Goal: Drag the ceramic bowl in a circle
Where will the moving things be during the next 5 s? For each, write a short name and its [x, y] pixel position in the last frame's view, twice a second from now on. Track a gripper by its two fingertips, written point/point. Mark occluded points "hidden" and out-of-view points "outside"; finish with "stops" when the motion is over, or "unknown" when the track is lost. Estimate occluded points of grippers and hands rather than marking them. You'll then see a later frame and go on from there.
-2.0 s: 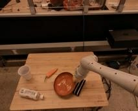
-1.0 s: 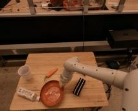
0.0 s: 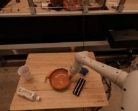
orange ceramic bowl: [60, 79] [65, 85] [61, 93] [53, 92] [51, 86] [55, 79] [65, 78] [67, 86] [60, 93] [51, 90] [53, 81]
black striped cloth: [79, 87] [80, 87] [79, 87] [79, 87] [79, 87] [79, 87] [79, 87] [80, 89] [81, 89] stops
robot's right gripper: [70, 76]/[69, 76] [76, 82]/[75, 82] [71, 89]/[70, 89] [61, 87]/[61, 88] [59, 79]/[59, 79] [63, 75]/[62, 75] [75, 76]/[74, 76] [79, 85]/[78, 85] [70, 89]/[69, 89] [60, 86]/[59, 86] [61, 76]/[60, 76]

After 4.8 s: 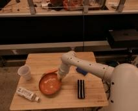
orange ceramic bowl: [50, 84] [56, 77] [62, 84] [58, 94] [50, 91] [51, 82] [60, 79] [67, 84] [61, 93] [51, 93] [56, 87]
robot's right gripper: [59, 78]/[59, 79] [66, 74]/[65, 74] [73, 80]/[72, 81] [68, 89]/[68, 89] [60, 85]/[59, 85] [59, 76]/[59, 76] [69, 75]/[68, 75] [77, 82]/[76, 82] [71, 88]/[70, 89] [61, 86]/[60, 87] [59, 77]/[58, 77]

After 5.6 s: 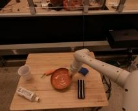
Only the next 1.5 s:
orange ceramic bowl: [61, 79] [68, 85] [63, 92] [51, 95]
robot's right gripper: [71, 75]/[70, 75] [79, 81]/[78, 82] [72, 87]/[72, 87] [59, 87]/[58, 88]

